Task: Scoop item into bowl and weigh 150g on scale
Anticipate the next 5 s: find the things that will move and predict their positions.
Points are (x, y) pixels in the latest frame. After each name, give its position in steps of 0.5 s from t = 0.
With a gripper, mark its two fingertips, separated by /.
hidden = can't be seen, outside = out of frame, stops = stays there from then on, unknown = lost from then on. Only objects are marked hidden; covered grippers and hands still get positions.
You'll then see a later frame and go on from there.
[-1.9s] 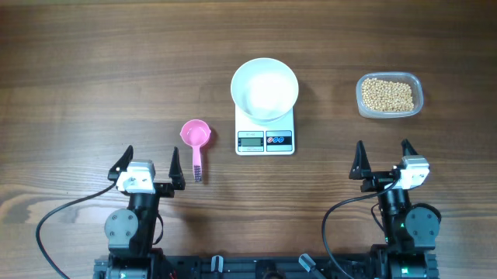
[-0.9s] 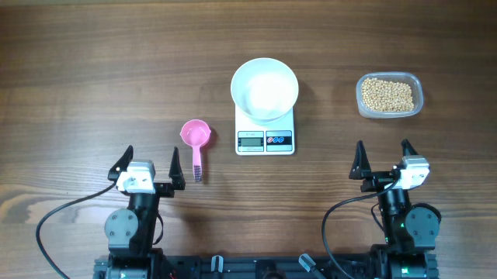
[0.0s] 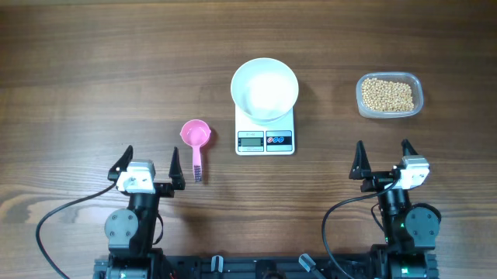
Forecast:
pink measuring scoop: (196, 143) (196, 143) (196, 143) (196, 143) (196, 143) (195, 144) (194, 143) (196, 136) (185, 86) (191, 84) (201, 73)
robot's left gripper: (132, 146)/(175, 148) (165, 140)/(207, 169) (167, 139)/(203, 152) (182, 170)/(207, 152) (186, 166)/(207, 150) (192, 161)/(207, 151) (198, 159)/(202, 156) (210, 143)/(210, 143) (203, 93)/(203, 93) (211, 91)/(211, 91) (225, 80)/(225, 80)
robot's right gripper: (360, 142)/(402, 141) (360, 142)/(402, 141) (360, 142)/(402, 141) (360, 142)/(402, 141) (360, 142)/(402, 141) (360, 142)/(402, 141) (360, 142)/(402, 141) (360, 142)/(402, 141) (360, 142)/(403, 141) (369, 143)/(405, 130) (329, 94)/(356, 72)

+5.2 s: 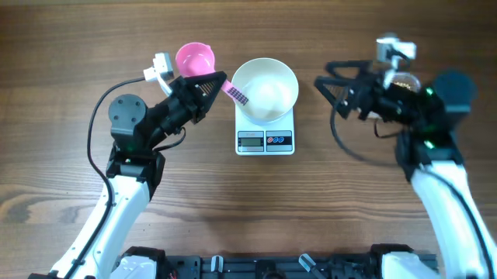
pink measuring scoop: (205, 69) (210, 63) (219, 65) (218, 64) (217, 64) (220, 65) (222, 66) stops
robot's left gripper: (225, 75)/(225, 75) (232, 67)/(232, 67) (241, 69)/(241, 69) (238, 66)/(238, 66) (236, 66)/(236, 65) (240, 67)/(240, 67) (240, 67)/(240, 67) (244, 69)/(244, 69) stops
robot's right gripper: (315, 81)/(324, 67) (254, 90)/(254, 97) (254, 75)/(254, 82) (255, 75)/(254, 81) (254, 77)/(253, 83) (254, 77)/(253, 83) (254, 77)/(253, 83) (254, 77)/(253, 82) (253, 80)/(253, 80) (253, 80)/(252, 85) (252, 82)/(252, 85)

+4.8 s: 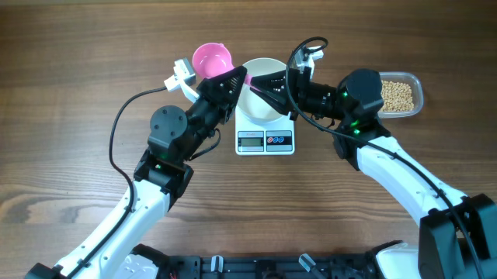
pink measuring scoop: (224, 67) (224, 67) (224, 67) (225, 66) (258, 49) (333, 44) (383, 41) (394, 44) (405, 47) (412, 45) (413, 38)
robot's left gripper: (244, 69)/(244, 69) (244, 69)/(244, 69) (244, 69)/(244, 69) (243, 76)/(246, 62) (243, 86)/(254, 69) (232, 114)/(258, 105) (226, 129)/(254, 123) (263, 153)/(263, 153) (263, 150)/(263, 150) (268, 133)/(268, 133) (268, 138)/(268, 138)
robot's right gripper: (252, 82)/(252, 85) (252, 82)/(252, 85) (252, 82)/(252, 84) (253, 81)/(253, 81) (282, 63)/(282, 64) (339, 39)/(339, 39) (390, 52)/(391, 52) (415, 53)/(416, 53) (411, 55)/(411, 55) (413, 55)/(413, 55) (416, 43)/(416, 43)

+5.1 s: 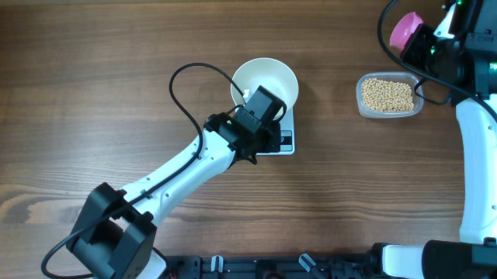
pink measuring scoop: (413, 37) (410, 46) stops
robot's left gripper: (271, 138)/(271, 138) (274, 134)/(274, 134) (271, 145)/(271, 145) (269, 145)/(269, 145) (277, 136)/(277, 136) (273, 130)/(273, 130) (256, 149)/(256, 149) (264, 133)/(264, 133) (271, 137)/(271, 137) (276, 128)/(276, 128) (272, 133)/(272, 133)
robot's right gripper: (415, 46)/(415, 46) (411, 58)/(412, 58) stops

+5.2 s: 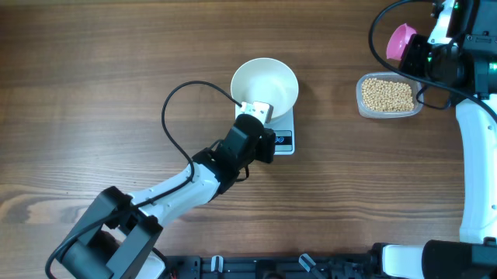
robot's left gripper: (273, 132)/(273, 132) (272, 139)/(272, 139) (270, 139)/(270, 139) (271, 139)/(271, 139) (272, 139)/(272, 139) (271, 139)/(271, 139) (271, 140)/(271, 140) (271, 139)/(271, 139) (271, 139)/(271, 139) (275, 124)/(275, 124) (239, 133)/(239, 133)

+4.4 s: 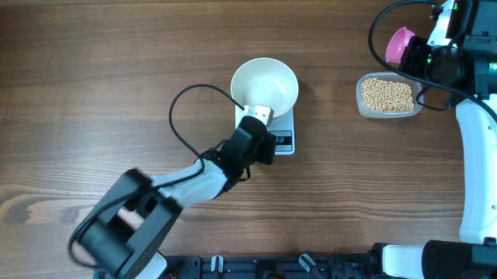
pink measuring scoop: (409, 48) (402, 45) (394, 42) (387, 40) (389, 22) (412, 17) (411, 21) (409, 25) stops
robot's left gripper: (272, 133)/(272, 133) (252, 124)/(252, 124) (179, 132)/(217, 135) (178, 132)/(222, 134) (186, 135)/(227, 138) (190, 141)/(230, 145) stops
robot's right gripper: (412, 56)/(412, 56) (411, 57)/(412, 57) (408, 56)/(408, 56) (394, 46)/(395, 46) (398, 28)/(399, 28) (420, 26)/(421, 26) (438, 8)/(438, 8) (423, 27)/(423, 27) (417, 38)/(417, 39) stops

